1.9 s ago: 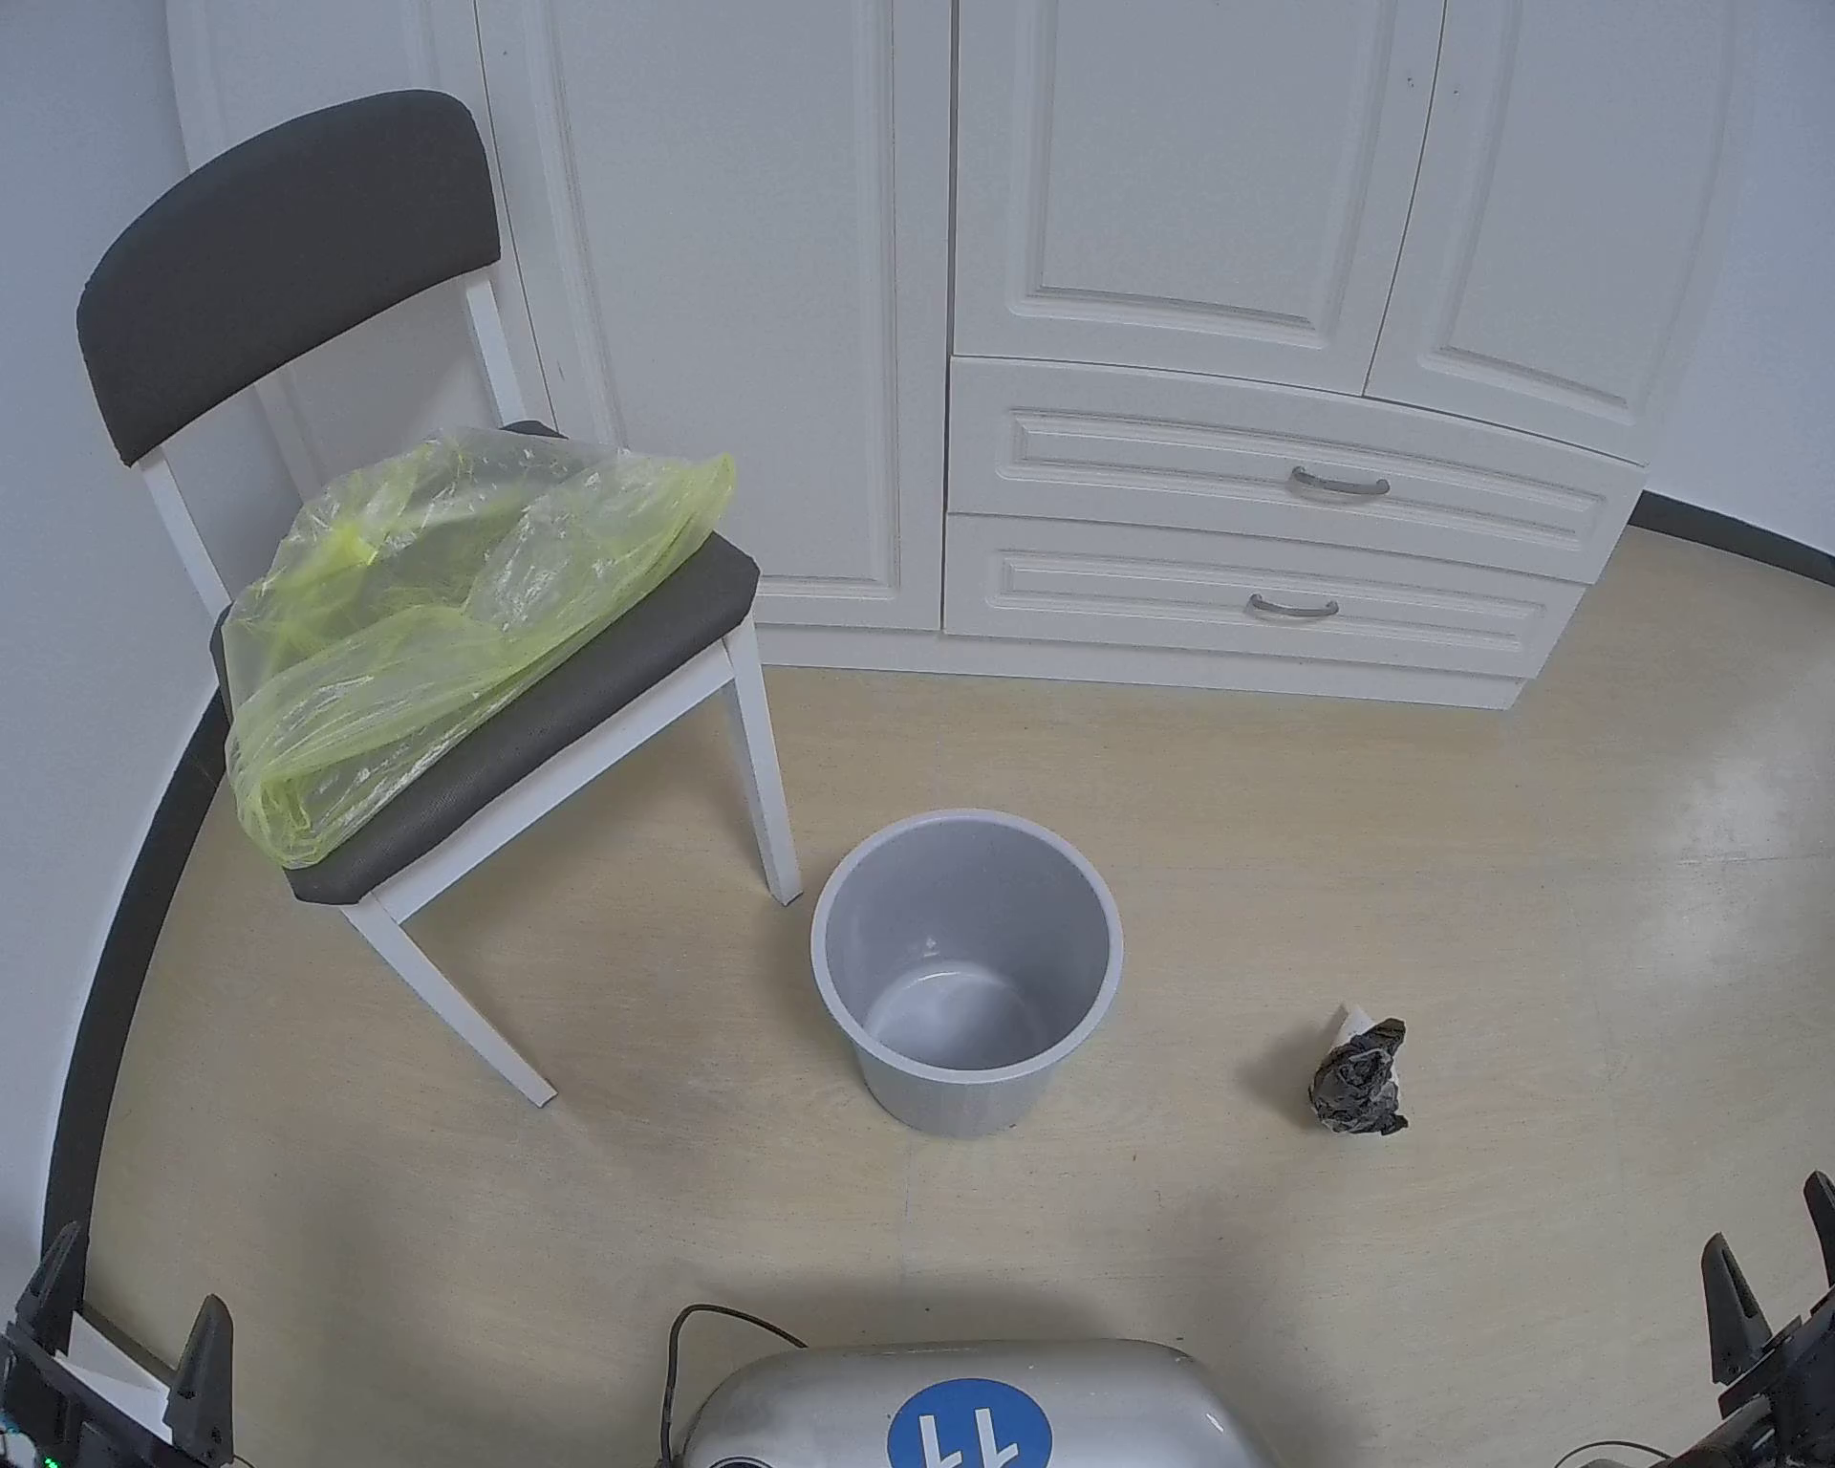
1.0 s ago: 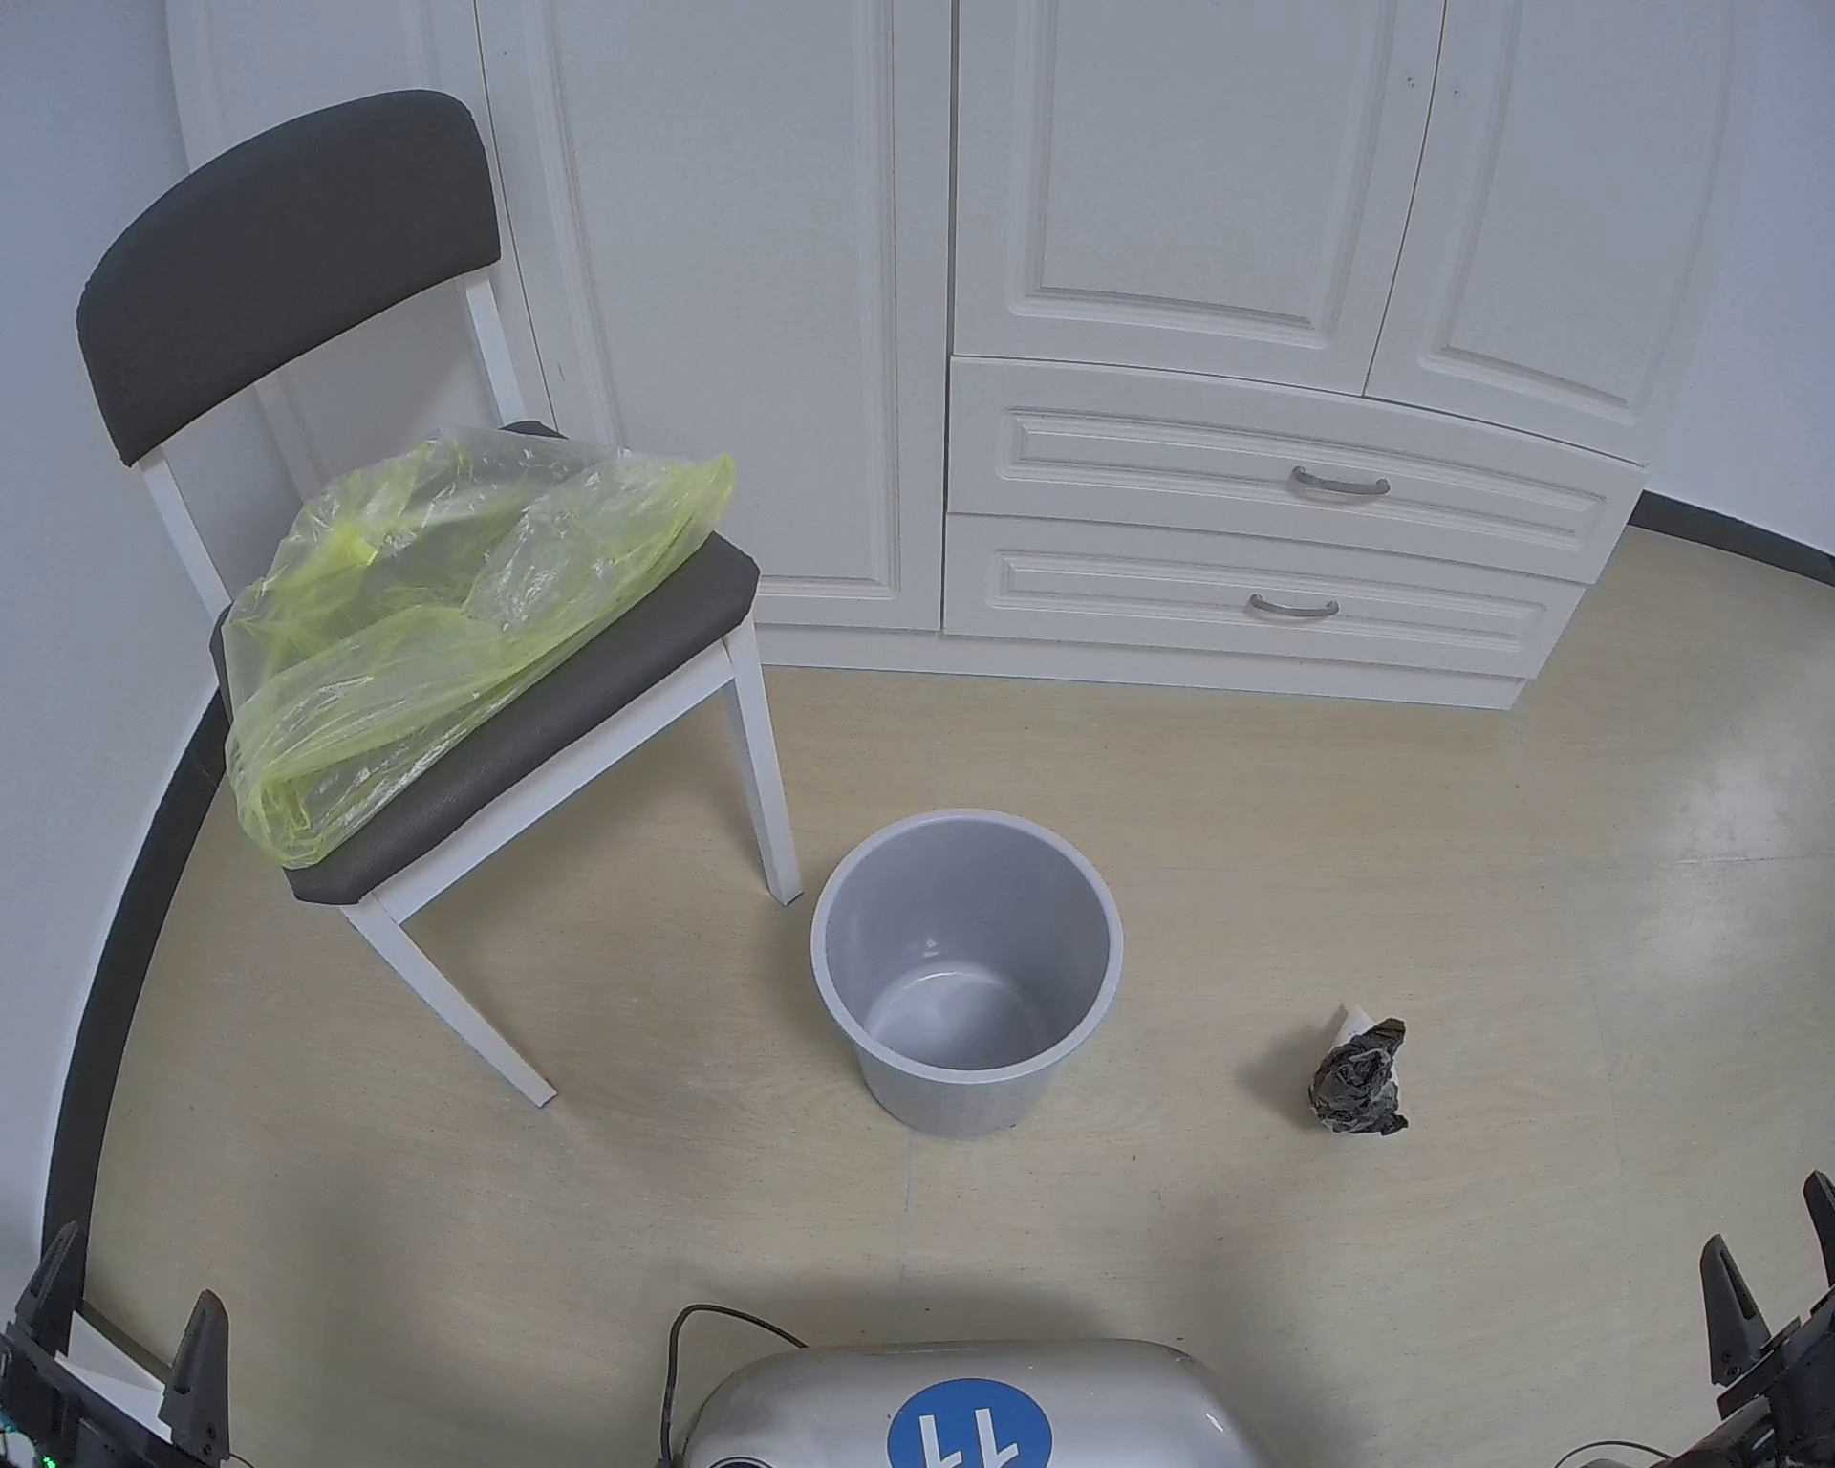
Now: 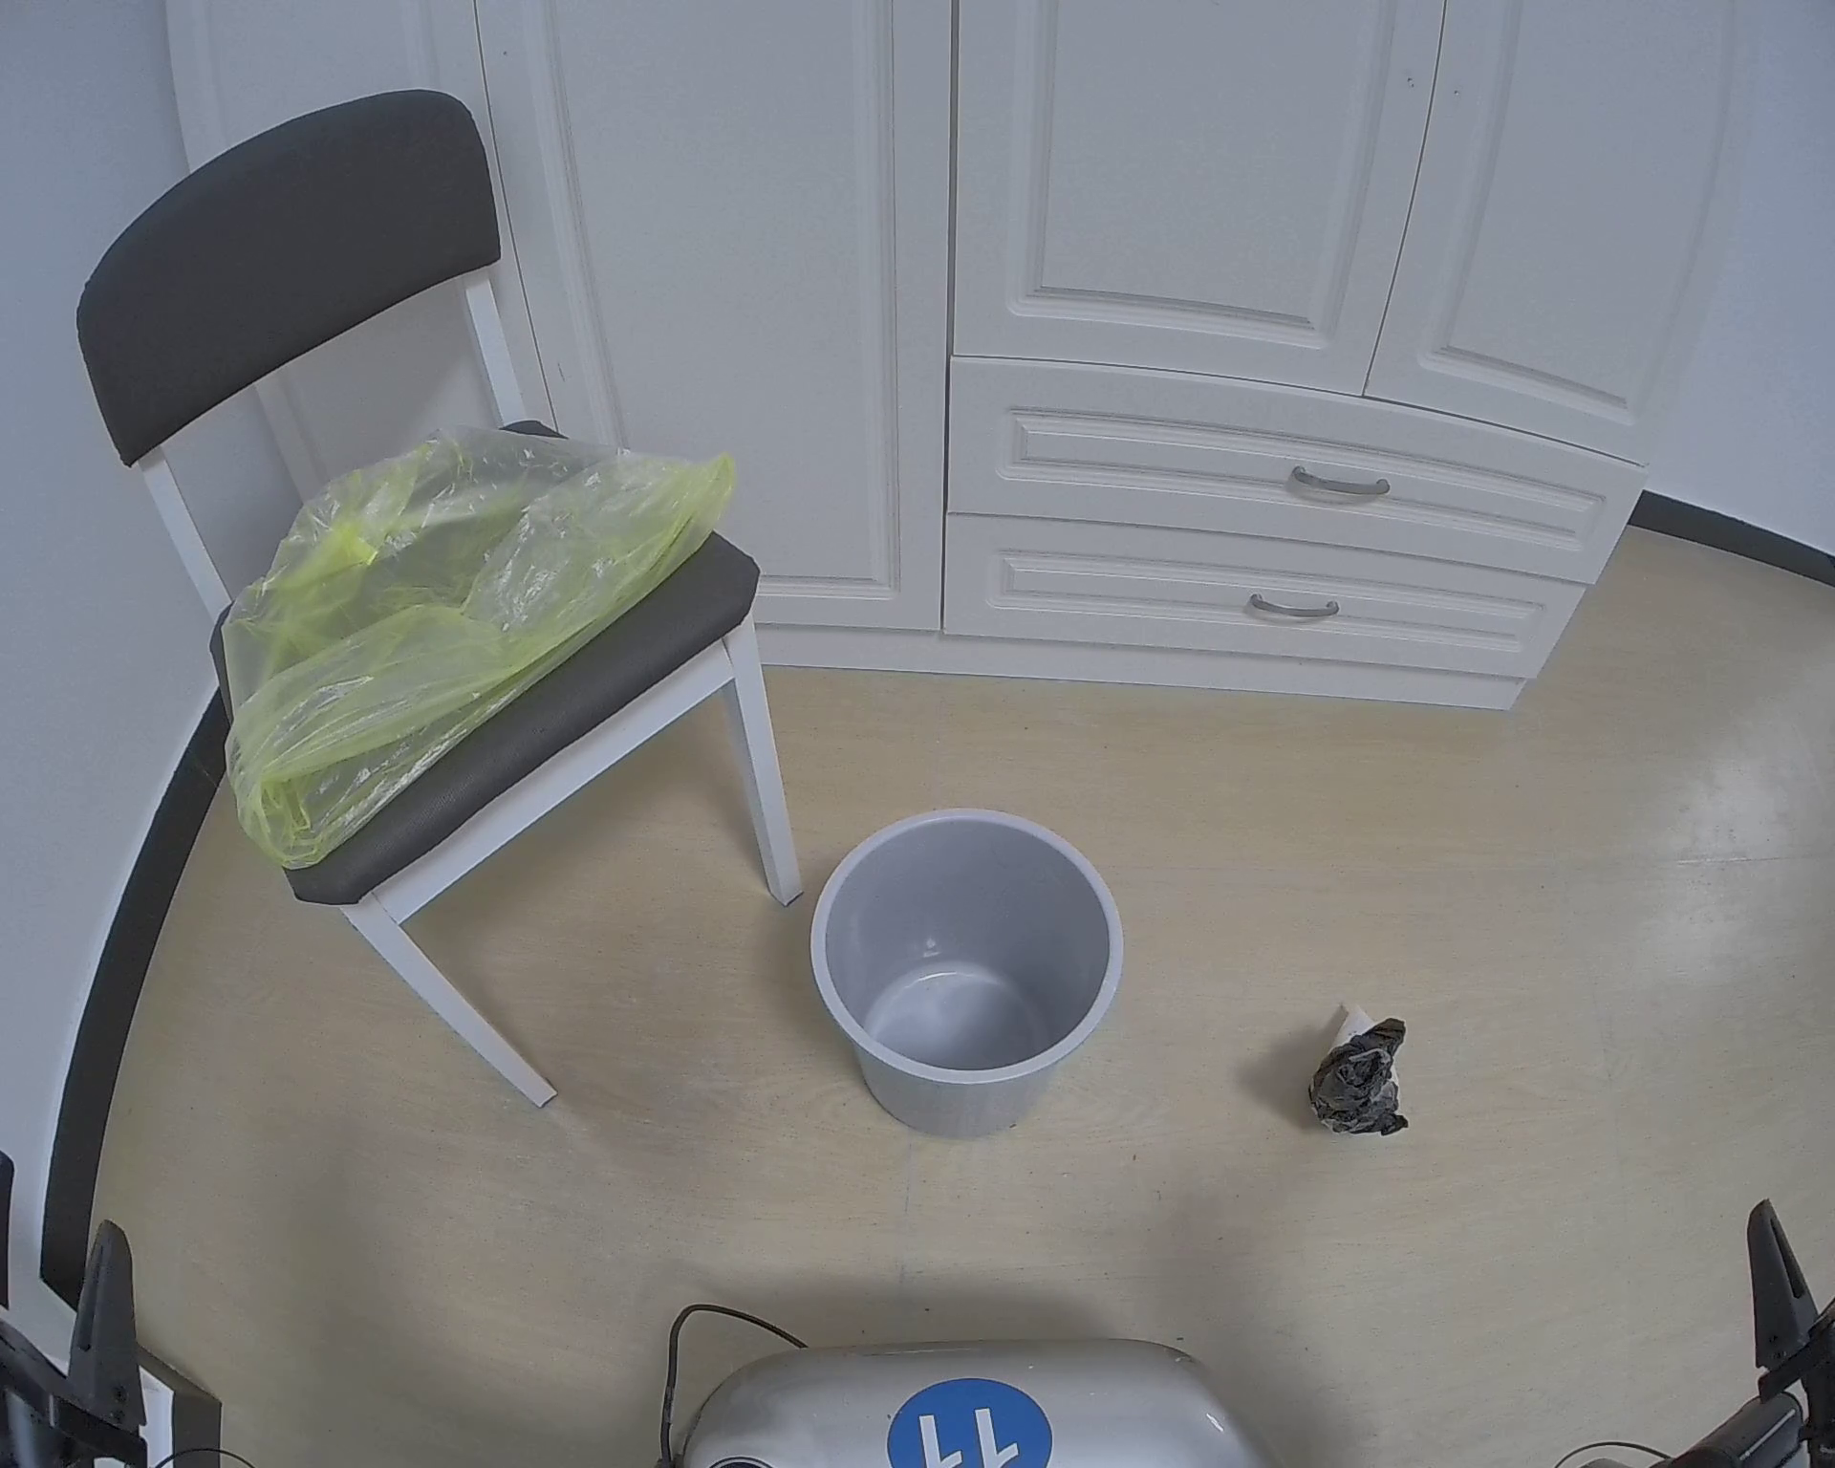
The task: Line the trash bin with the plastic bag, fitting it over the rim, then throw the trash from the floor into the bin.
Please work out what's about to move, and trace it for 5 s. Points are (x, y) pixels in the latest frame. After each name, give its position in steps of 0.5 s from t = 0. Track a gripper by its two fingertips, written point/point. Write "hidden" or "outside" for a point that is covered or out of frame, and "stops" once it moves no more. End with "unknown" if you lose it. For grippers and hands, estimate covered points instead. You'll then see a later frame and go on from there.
robot's left gripper: (8, 1161)/(111, 1224) (61, 1212)/(194, 1315) (94, 1079)/(237, 1153) (90, 957)/(229, 1015) (130, 859)/(265, 897) (144, 836)/(278, 866) (154, 799)/(285, 815) (168, 797)/(296, 806) (223, 793)/(243, 794) (228, 746)/(235, 747) (229, 682)/(237, 684)
robot's right gripper: (1762, 1206)/outside (1707, 1174)/(1800, 1088) (1595, 1029)/(1695, 964) (1588, 927)/(1687, 869) (1660, 865)/(1752, 812) (1735, 631)/(1800, 647) (1765, 511)/(1812, 566) (1767, 510)/(1813, 565) (1776, 506)/(1820, 561) (1756, 540)/(1806, 586) (1764, 591)/(1824, 587)

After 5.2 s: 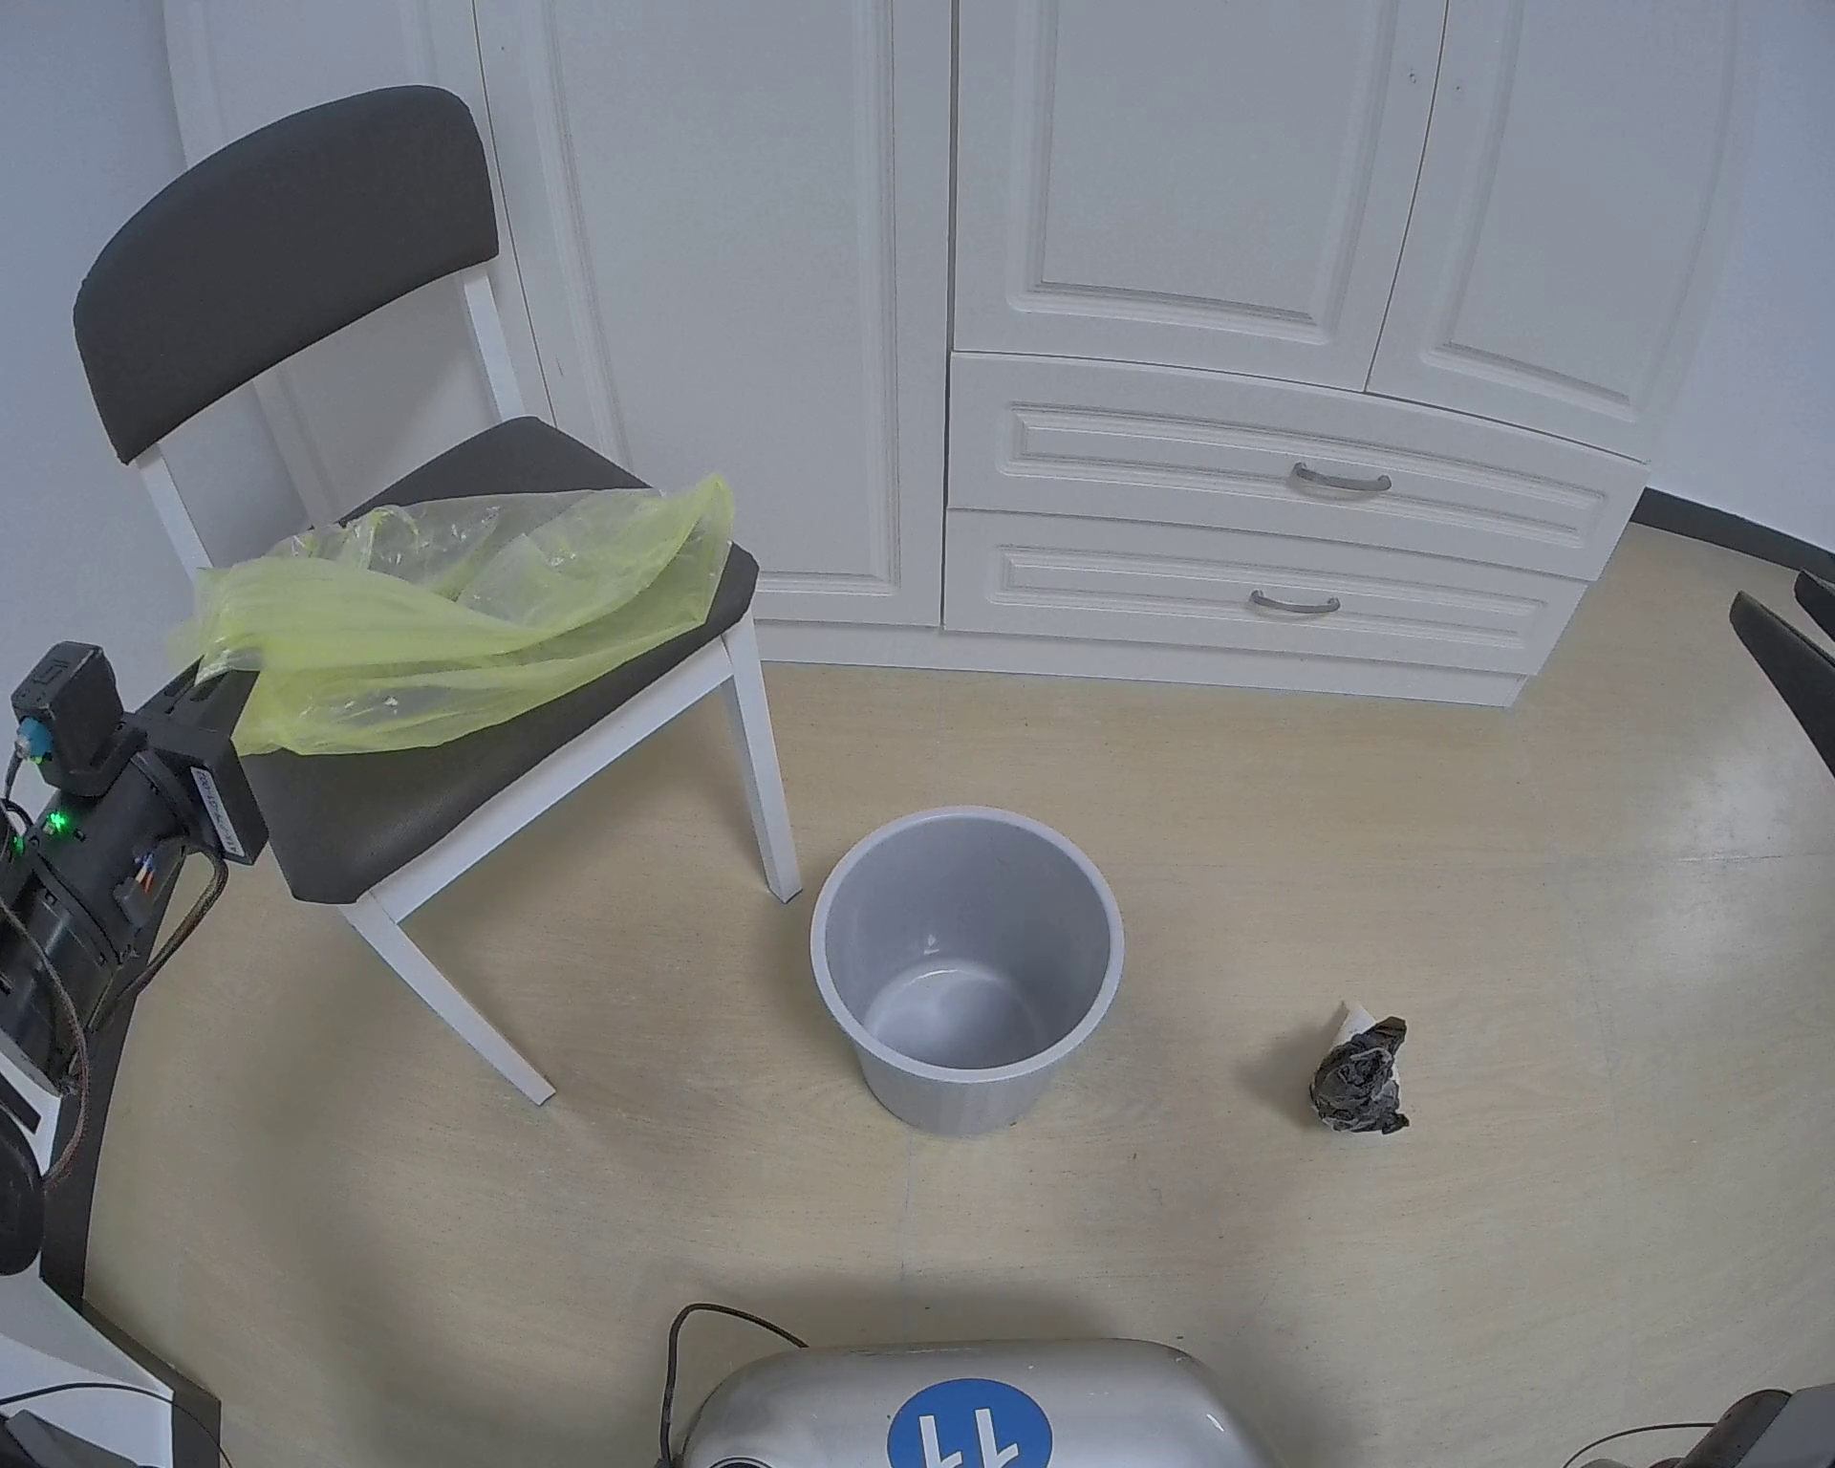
yellow plastic bag: (459, 614) (476, 634) (516, 794) (530, 905) (545, 1016) (538, 1040) (516, 1006) (505, 1004) (467, 1104) (434, 1139) (415, 1114)
robot's left gripper: (246, 644)/(254, 645) (322, 575)/(330, 576) (323, 722)/(329, 729) (245, 784)/(251, 796) (215, 824)/(219, 840) (188, 804)/(191, 820) (178, 809)/(181, 824) (162, 806)/(164, 822) (154, 795)/(156, 810) (148, 798)/(150, 814) (86, 784)/(85, 801)
robot's right gripper: (1743, 607)/(1801, 585) (1625, 710)/(1678, 660) (1416, 897)/(1527, 805) (1306, 1011)/(1438, 906) (1125, 1194)/(1275, 1068) (1012, 1432)/(1155, 1266) (1101, 1048)/(1254, 967) (958, 957)/(1119, 932) (950, 1291)/(1110, 1181) (951, 1411)/(1097, 1263) (931, 1396)/(1075, 1268)

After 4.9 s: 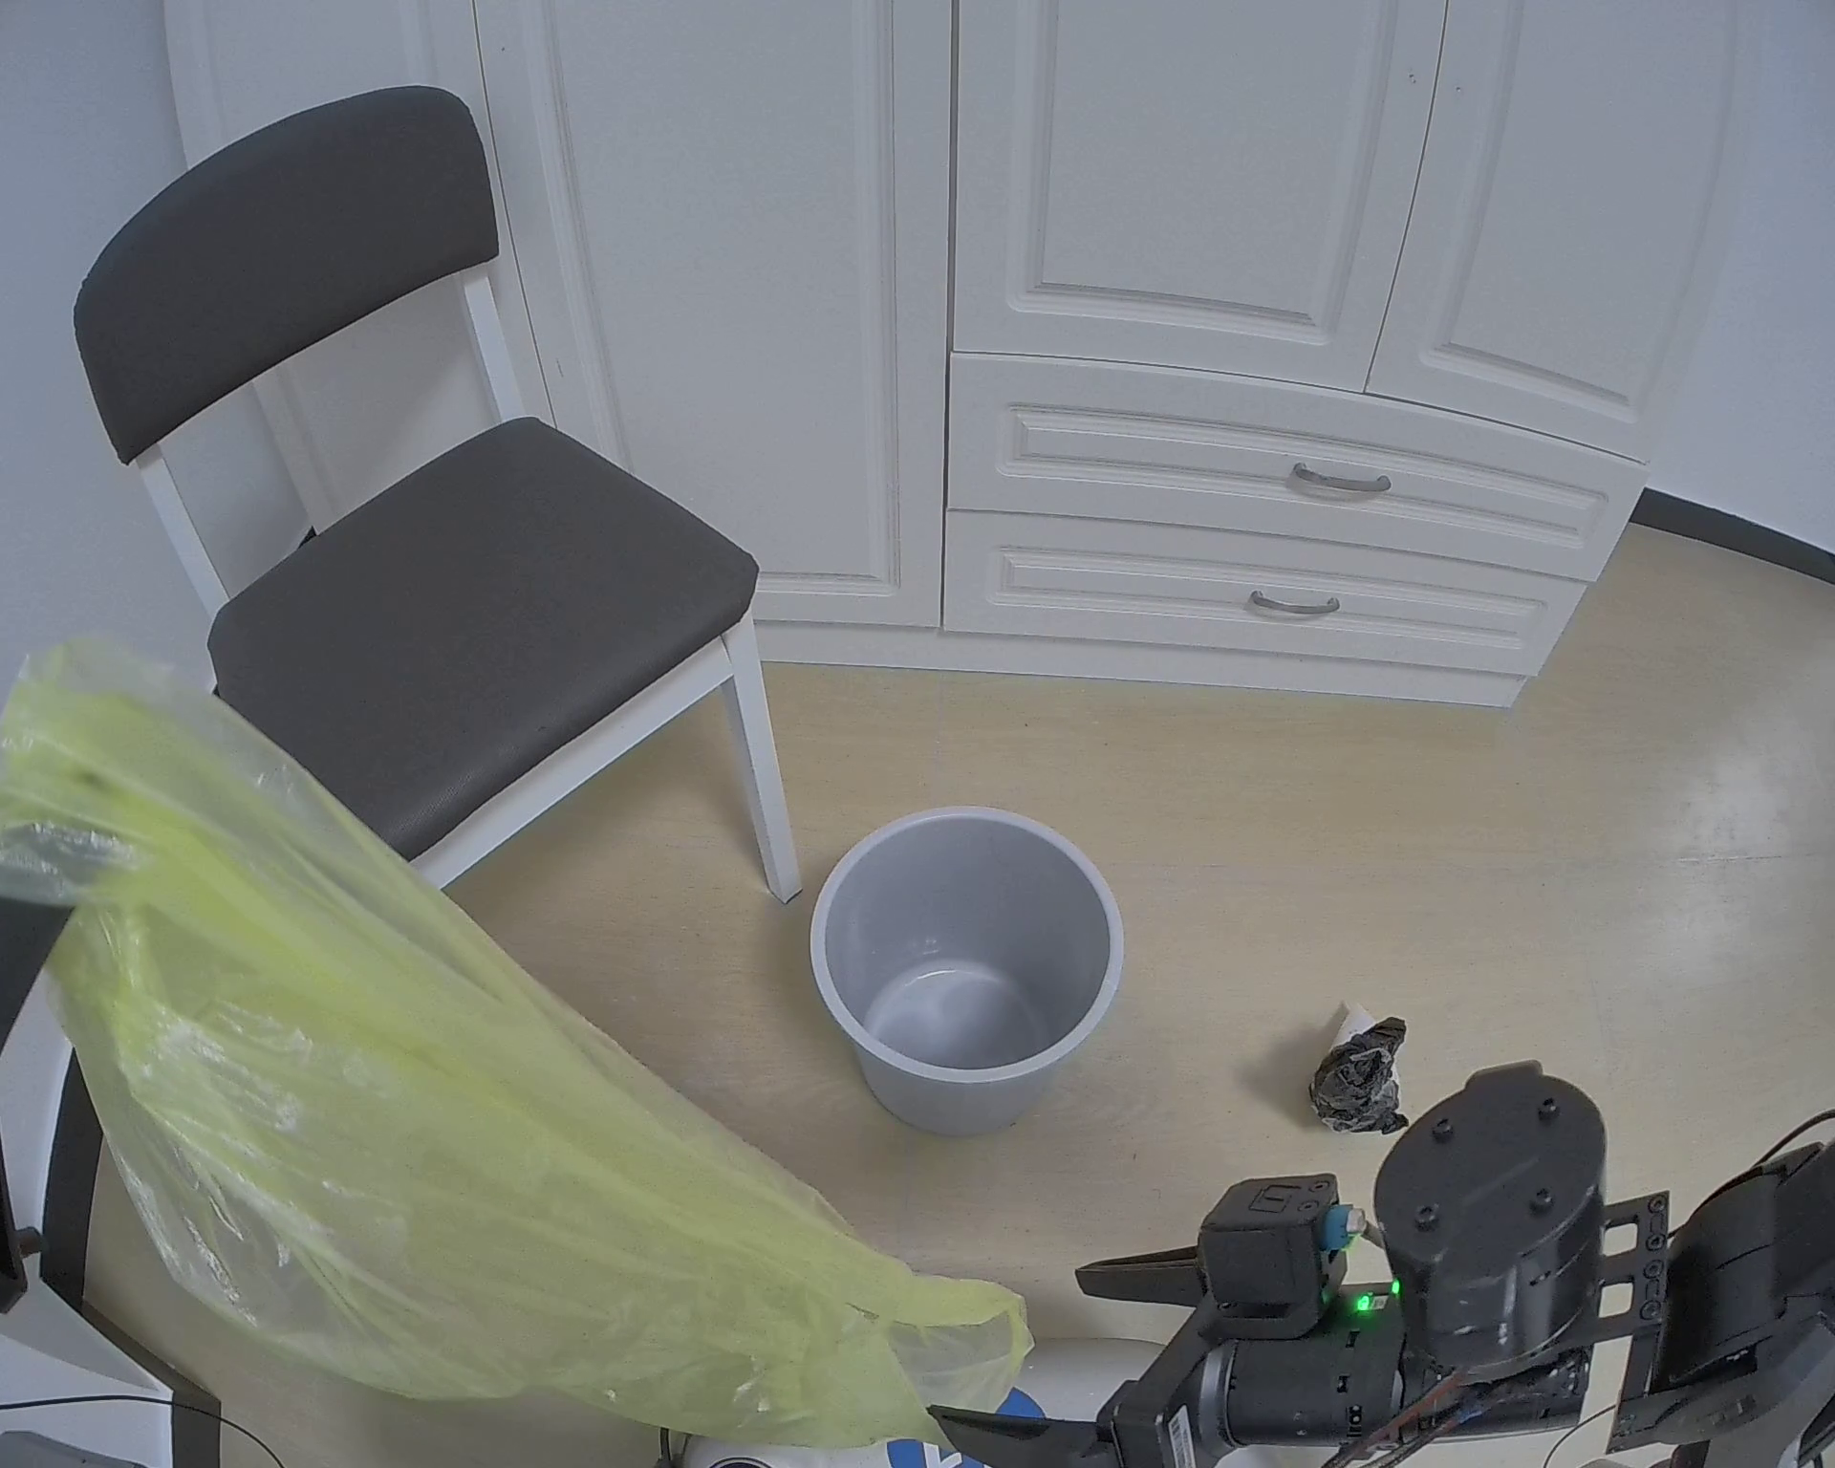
yellow plastic bag: (416, 1121) (410, 1084) (396, 1058) (378, 1021) (373, 1021) (376, 1024) (384, 1032) (402, 1090) (419, 1147) (433, 1196) (413, 1220)
robot's left gripper: (95, 776)/(94, 792) (76, 823)/(75, 842) (26, 772)/(23, 791) outside outside outside outside outside stops
robot's right gripper: (940, 1416)/(1083, 1281) (854, 1235)/(1001, 1158) (853, 1220)/(998, 1157) (831, 1140)/(964, 1106) (864, 1185)/(973, 1160) (887, 1173)/(995, 1148) (900, 1184)/(1007, 1155) (926, 1192)/(1035, 1138) (945, 1205)/(1055, 1140) (937, 1236)/(1046, 1164) (915, 1296)/(1024, 1216)

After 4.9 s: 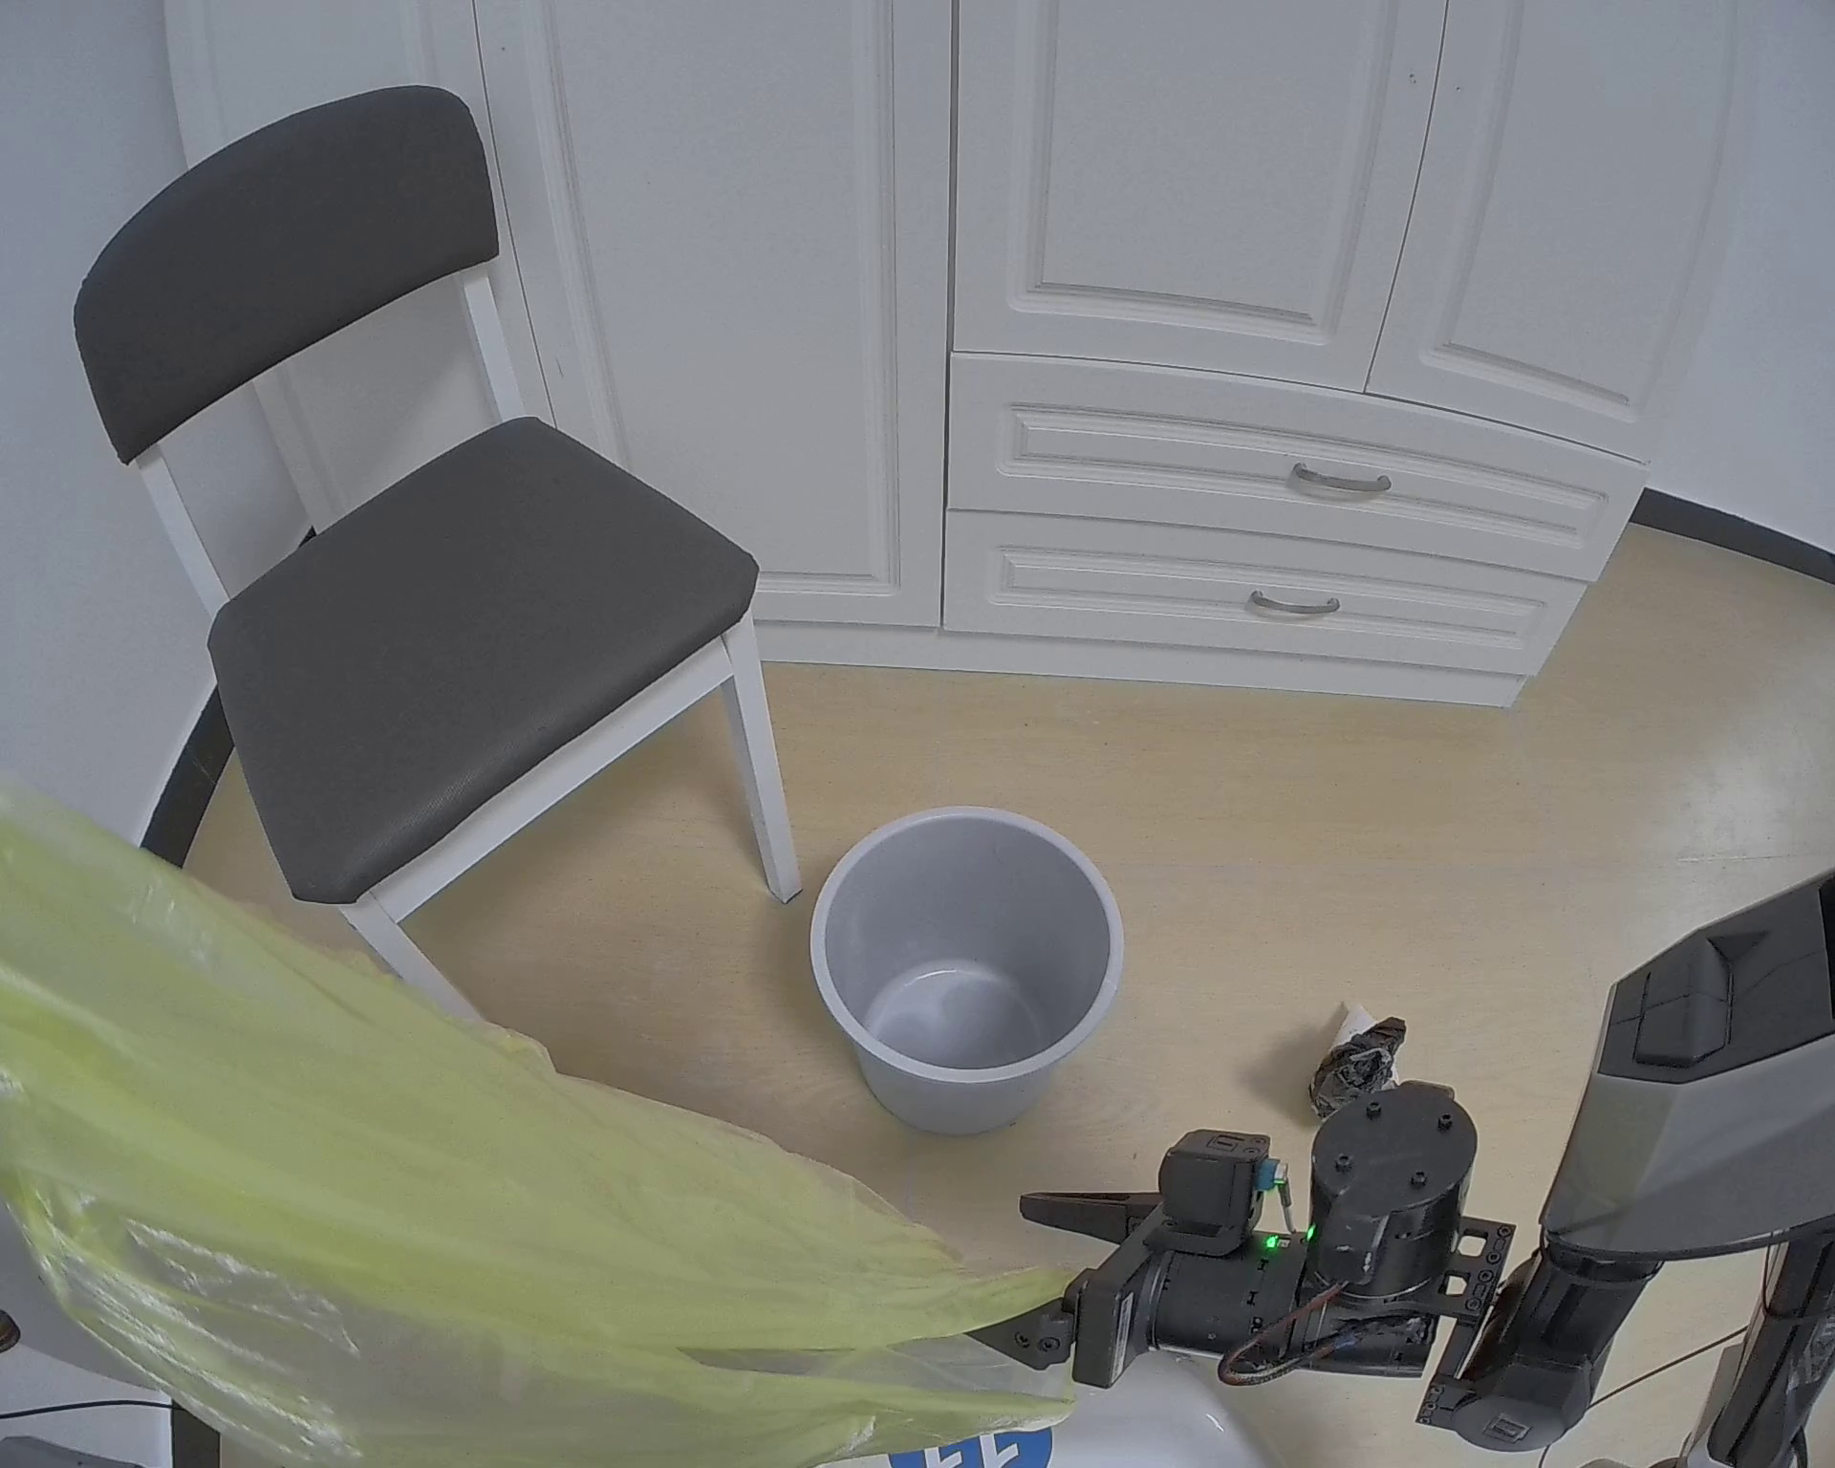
yellow plastic bag: (413, 1219) (413, 1227) (528, 1167) (652, 1102) (872, 1053) (973, 968) (969, 926) (955, 883) (959, 852) (960, 850) (959, 897)
robot's left gripper: outside outside (9, 961)/(7, 989) (248, 990)/(249, 1013) (538, 985)/(545, 998) (603, 898)/(612, 903) (571, 874)/(580, 878) (525, 849)/(534, 851) (496, 840)/(504, 842) (477, 828)/(486, 830) (497, 831)/(505, 833)
robot's right gripper: (918, 1285)/(1026, 1206) (938, 1292)/(996, 1248) (975, 1235)/(981, 1231) (1080, 1043)/(1086, 1041) (1164, 926)/(1171, 926) (1235, 789)/(1242, 789) (1293, 752)/(1299, 752) (1345, 747)/(1352, 747) (1373, 775)/(1381, 774) (1391, 786)/(1398, 785) (1361, 803)/(1368, 801)

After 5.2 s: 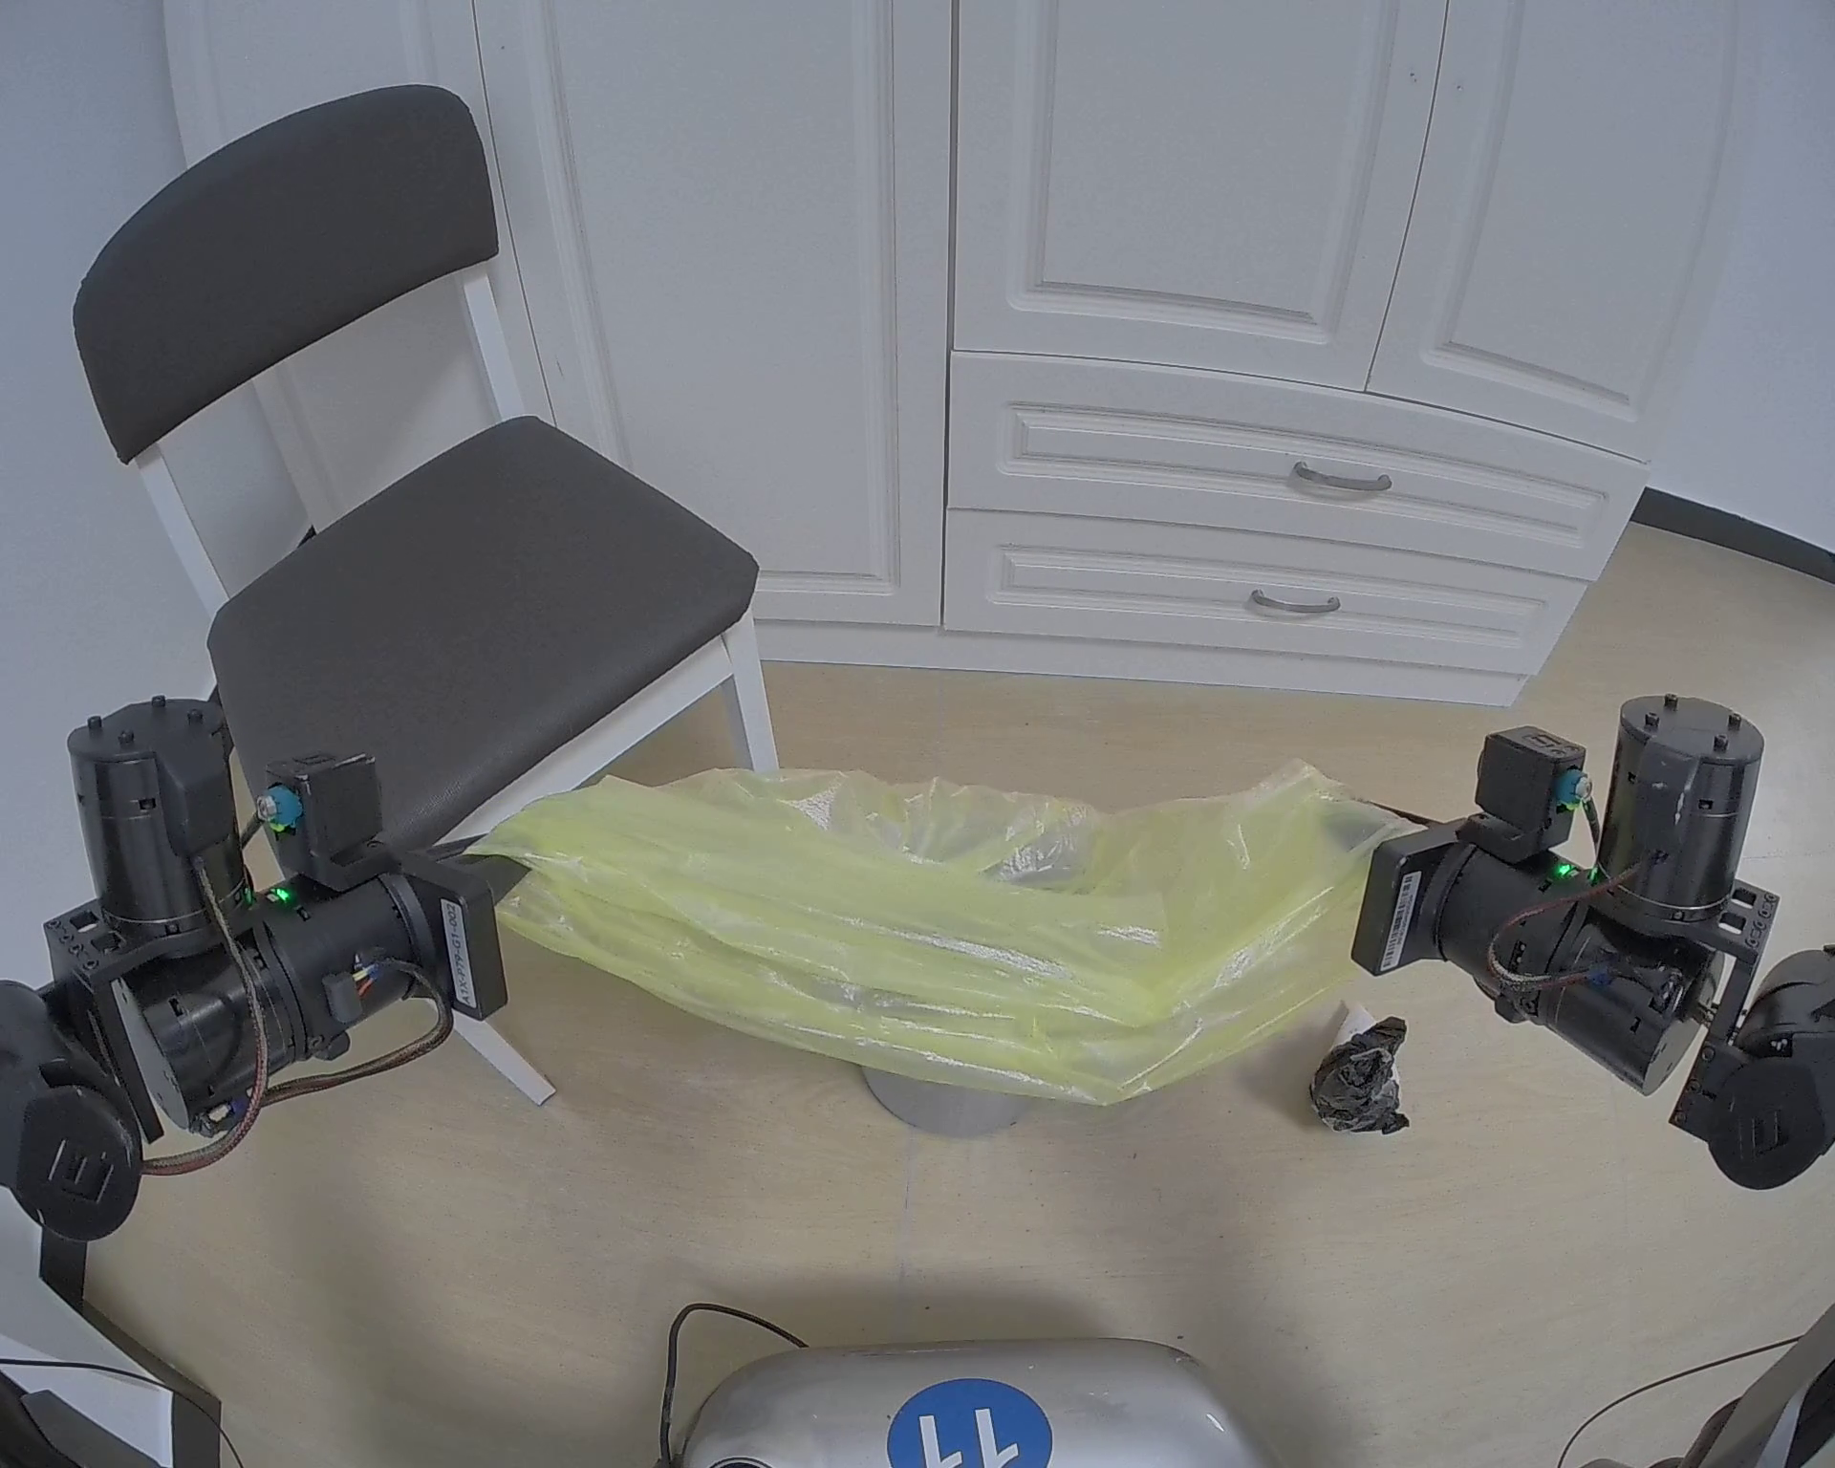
yellow plastic bag: (958, 923) (960, 920) (970, 935) (977, 914) (980, 879) (993, 900) (1019, 941) (1024, 965) (1008, 967) (997, 960) (989, 953)
robot's left gripper: (521, 842)/(530, 844) (603, 869)/(612, 871) (708, 810)/(717, 810) (855, 725)/(865, 724) (903, 699)/(912, 696) (941, 756)/(949, 752) (967, 823)/(974, 819) (955, 859)/(961, 855) (927, 869)/(933, 865) (863, 852)/(869, 849) (799, 846)/(805, 843)
robot's right gripper: (1333, 810)/(1340, 809) (1252, 794)/(1259, 792) (1159, 841)/(1167, 839) (1057, 776)/(1064, 777) (1031, 751)/(1037, 754) (1046, 744)/(1051, 747) (1064, 812)/(1069, 815) (1058, 834)/(1063, 837) (1047, 836)/(1051, 839) (1052, 813)/(1055, 817) (1100, 792)/(1104, 795)

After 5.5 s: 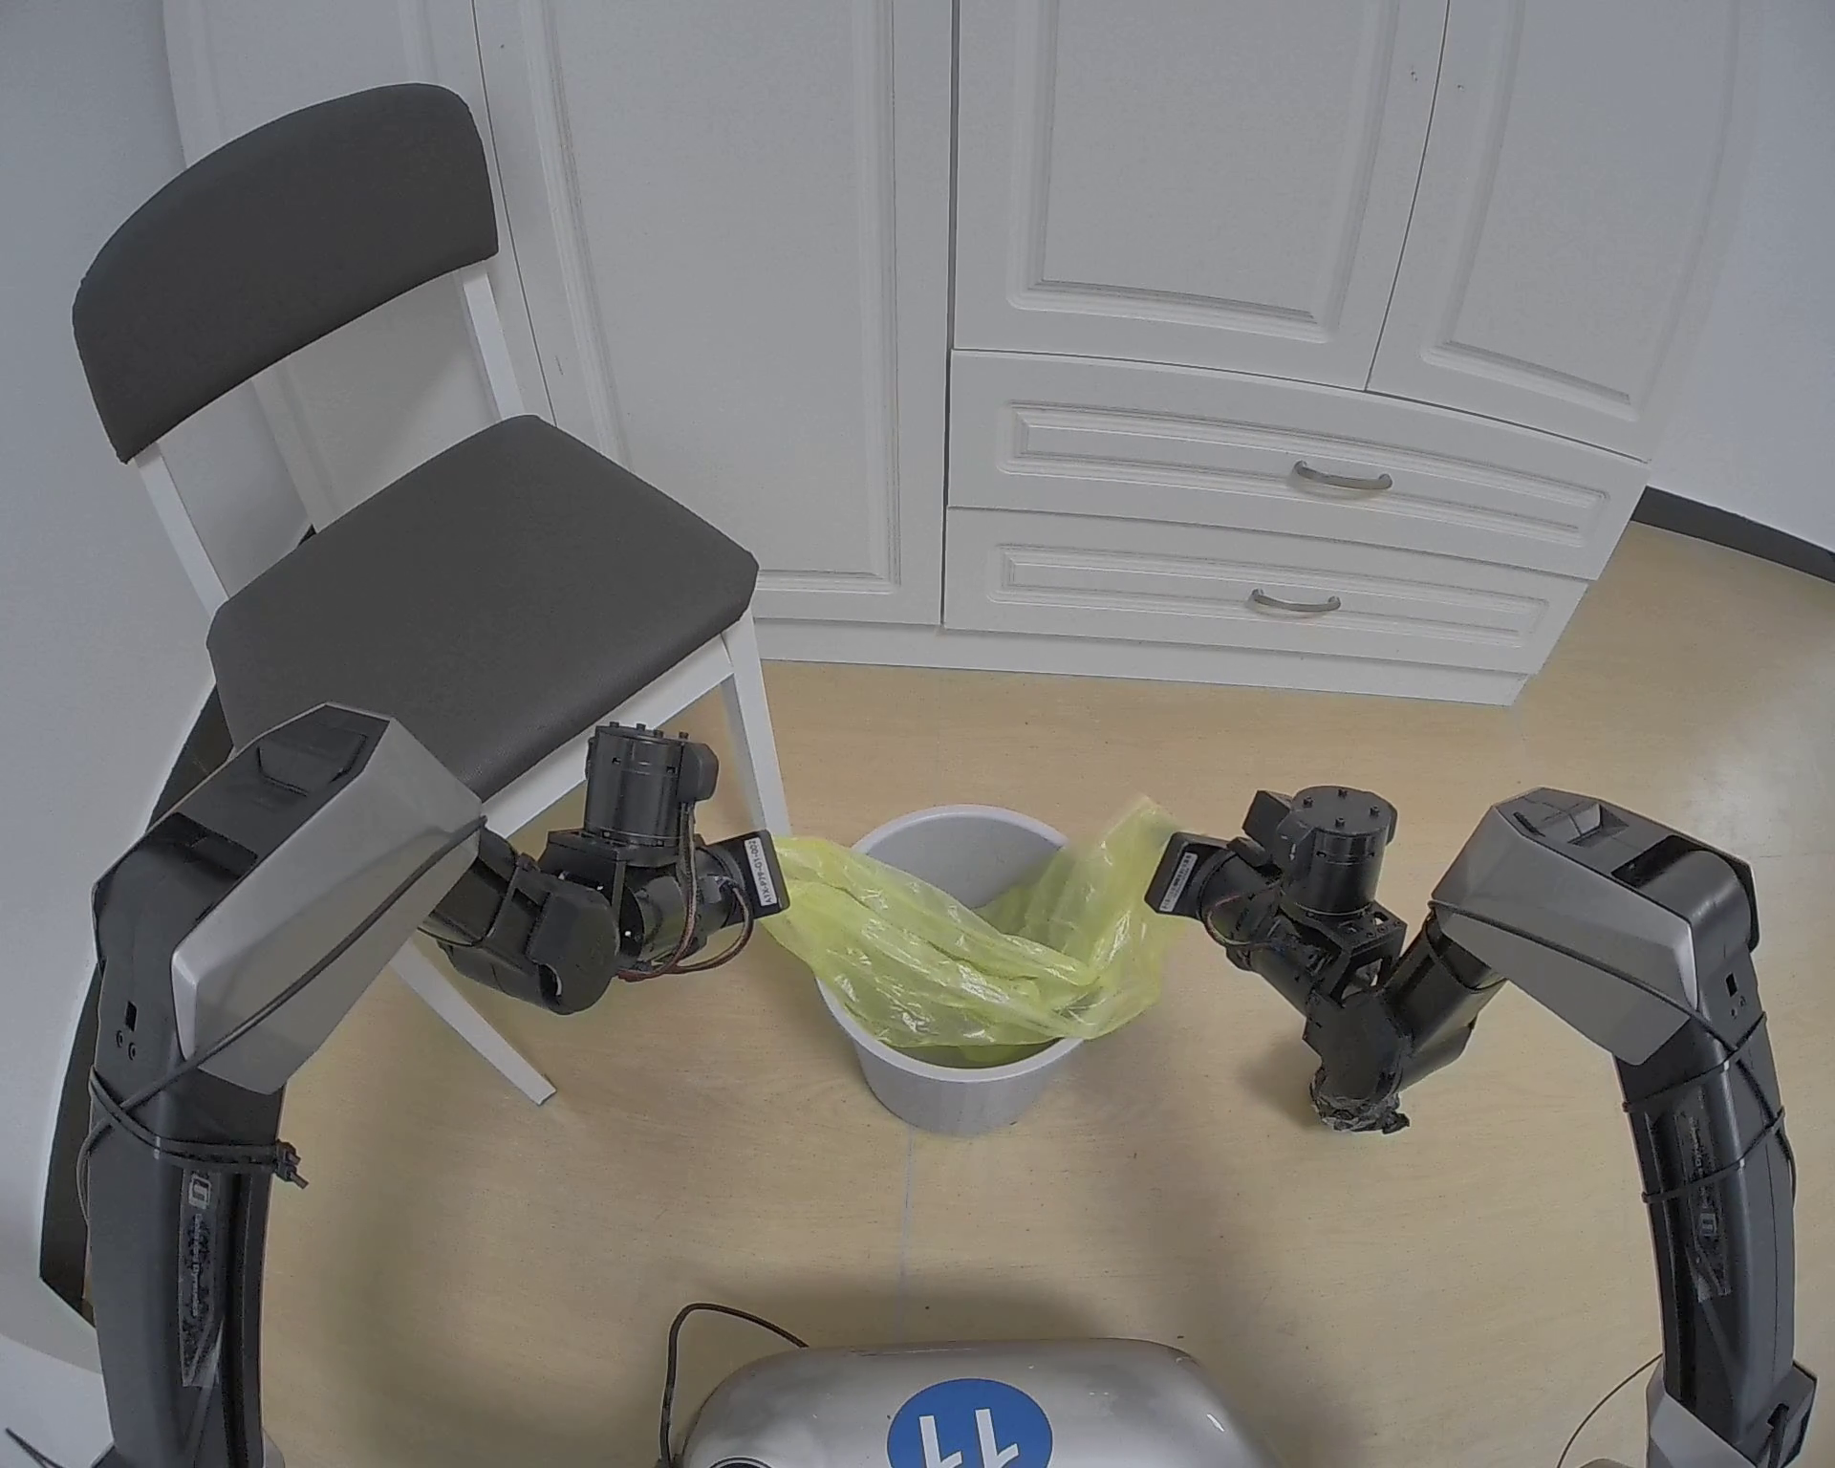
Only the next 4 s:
yellow plastic bag: (981, 946) (986, 966) (989, 983) (989, 997) (989, 1010) (991, 1015) (1002, 1013) (1005, 1003) (998, 992)
robot's left gripper: (747, 873)/(753, 871) (713, 888)/(719, 887) (678, 927)/(685, 928) (673, 967)/(680, 969) (667, 1014)/(674, 1015) (679, 1009)/(686, 1011) (755, 956)/(761, 956) (752, 941)/(758, 940) (740, 928)/(746, 927)
robot's right gripper: (1160, 828)/(1165, 829) (1222, 934)/(1227, 932) (1251, 996)/(1256, 993) (1259, 1015)/(1264, 1011) (1265, 1043)/(1270, 1040) (1264, 1043)/(1269, 1039) (1250, 1009)/(1255, 1005) (1255, 1005)/(1260, 1002) (1244, 987)/(1249, 984)

